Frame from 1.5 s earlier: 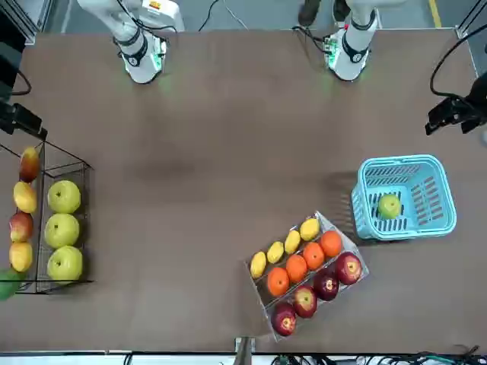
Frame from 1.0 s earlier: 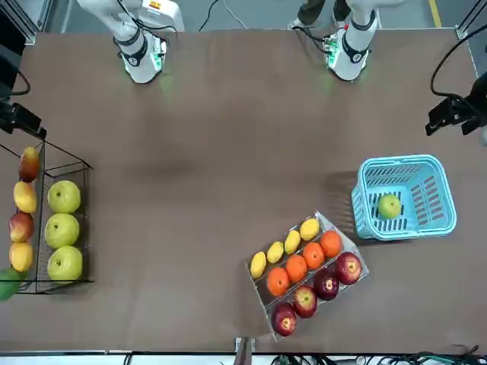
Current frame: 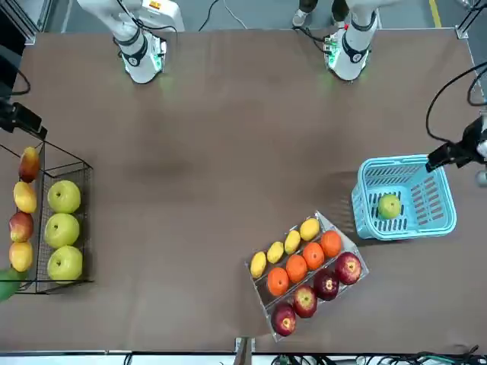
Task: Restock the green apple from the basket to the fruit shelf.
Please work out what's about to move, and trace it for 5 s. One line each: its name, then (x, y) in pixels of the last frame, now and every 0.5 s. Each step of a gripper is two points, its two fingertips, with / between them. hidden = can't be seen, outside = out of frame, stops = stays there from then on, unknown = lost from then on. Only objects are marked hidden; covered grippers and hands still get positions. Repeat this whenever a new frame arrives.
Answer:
right gripper: (426, 167)/(429, 172) (416, 178)/(419, 183) (407, 189)/(410, 194) (396, 199)/(400, 205) (390, 202)/(396, 206) (384, 203)/(393, 205) (381, 205)/(393, 203) stops

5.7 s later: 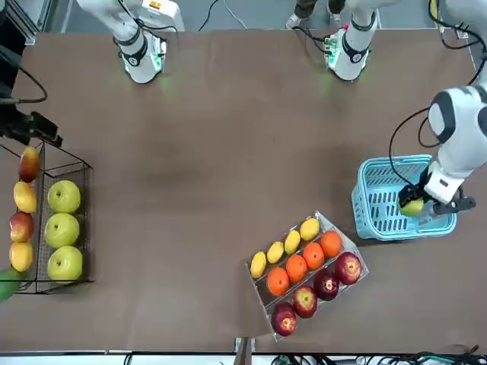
green apple: (411, 203) (406, 190) (402, 178) (362, 174) (321, 167) (284, 152) (247, 143) (217, 149) (206, 156) (196, 156) (194, 160)
left gripper: (62, 143)/(58, 147) (66, 147)/(54, 165) (71, 151)/(50, 182) (78, 155)/(65, 193) (93, 160)/(86, 202) (116, 160)/(113, 202) (138, 156)/(139, 196) (157, 148)/(159, 186) (169, 142)/(172, 180) (181, 139)/(184, 176) (183, 141)/(186, 178)
right gripper: (400, 202)/(414, 198) (397, 191)/(407, 185) (393, 181)/(401, 172) (358, 177)/(363, 170) (318, 172)/(323, 164) (280, 155)/(286, 150) (241, 144)/(248, 141) (210, 151)/(219, 148) (199, 158)/(209, 154) (189, 157)/(199, 154) (186, 160)/(197, 158)

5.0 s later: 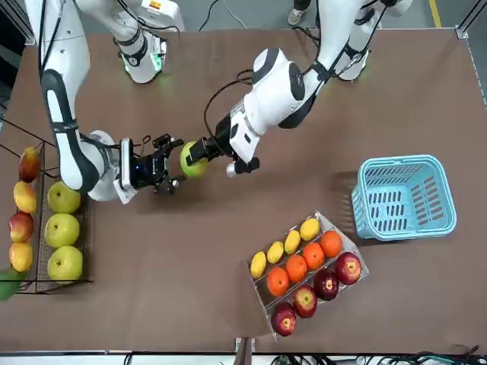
green apple: (194, 160) (191, 156) (190, 158) (191, 158) (190, 154) (176, 156) (159, 165) (145, 178) (128, 195) (110, 206) (90, 211)
left gripper: (183, 141)/(186, 178) (185, 141)/(188, 179) (187, 142)/(192, 176) (188, 141)/(194, 175) (188, 138)/(194, 171) (173, 139)/(180, 175) (156, 146)/(162, 184) (144, 158)/(147, 197) (130, 174)/(127, 214) (115, 187)/(107, 225) (99, 192)/(87, 229)
right gripper: (186, 160)/(197, 158) (183, 158)/(194, 155) (182, 159)/(193, 156) (182, 160)/(194, 156) (192, 159)/(200, 155) (233, 155)/(238, 151) (301, 157)/(306, 156) (363, 159)/(368, 160) (395, 149)/(399, 152) (405, 135)/(409, 139) (407, 128)/(410, 132)

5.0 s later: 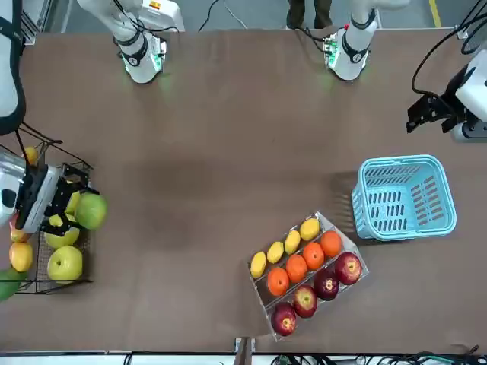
green apple: (90, 211) (79, 200) (68, 189) (58, 178) (14, 154) (1, 146) hidden hidden hidden hidden hidden
left gripper: (99, 192)/(87, 229) (91, 184)/(74, 213) (82, 176)/(61, 198) (74, 167)/(49, 182) (30, 143)/(4, 156) (4, 135)/(0, 144) outside outside outside outside outside

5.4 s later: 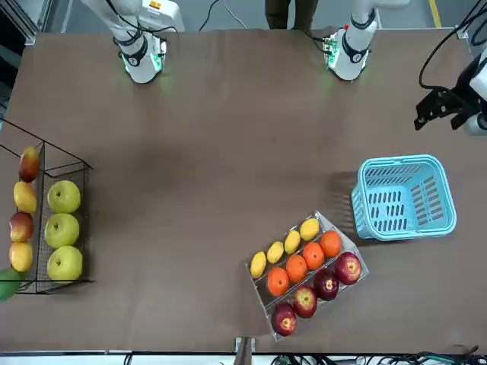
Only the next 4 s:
left gripper: outside outside outside (17, 183)/(14, 187) (40, 148)/(37, 152) (50, 131)/(46, 135) (59, 137)/(56, 141) stops

